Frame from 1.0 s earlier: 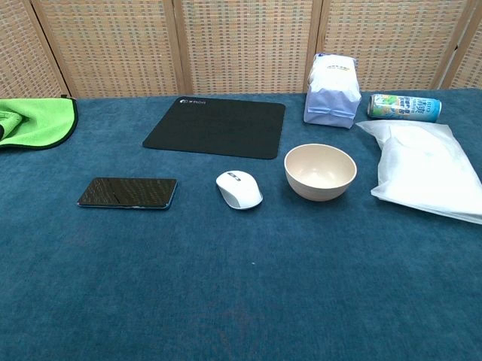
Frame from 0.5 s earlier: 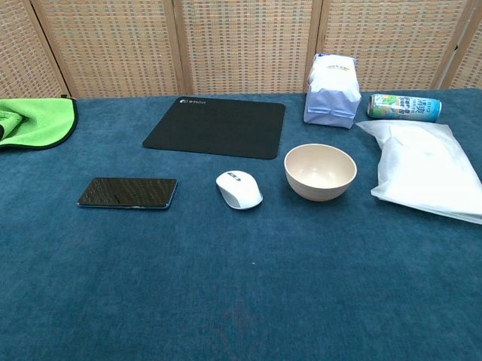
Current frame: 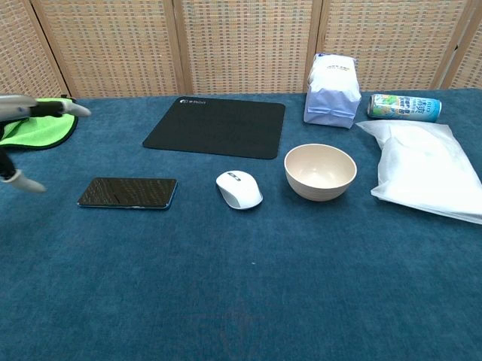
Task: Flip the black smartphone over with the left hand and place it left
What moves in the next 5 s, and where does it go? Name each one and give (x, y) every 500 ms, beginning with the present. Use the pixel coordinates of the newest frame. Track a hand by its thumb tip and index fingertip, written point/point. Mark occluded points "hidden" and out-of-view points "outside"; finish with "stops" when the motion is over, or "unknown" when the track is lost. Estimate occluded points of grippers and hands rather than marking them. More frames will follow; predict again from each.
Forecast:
smartphone with blue back: (129, 193) (129, 193) (129, 193) (129, 192) (131, 192) (138, 178) (127, 170) (95, 165) (59, 176) (47, 194) (47, 194)
robot hand: (44, 190)/(90, 114) (132, 209)/(163, 160) (144, 212)/(170, 167) (155, 215)/(174, 175) (163, 210)/(175, 175) (164, 186)/(175, 150) (145, 167)/(153, 132) (93, 154)/(102, 119) (49, 153)/(56, 118) outside outside

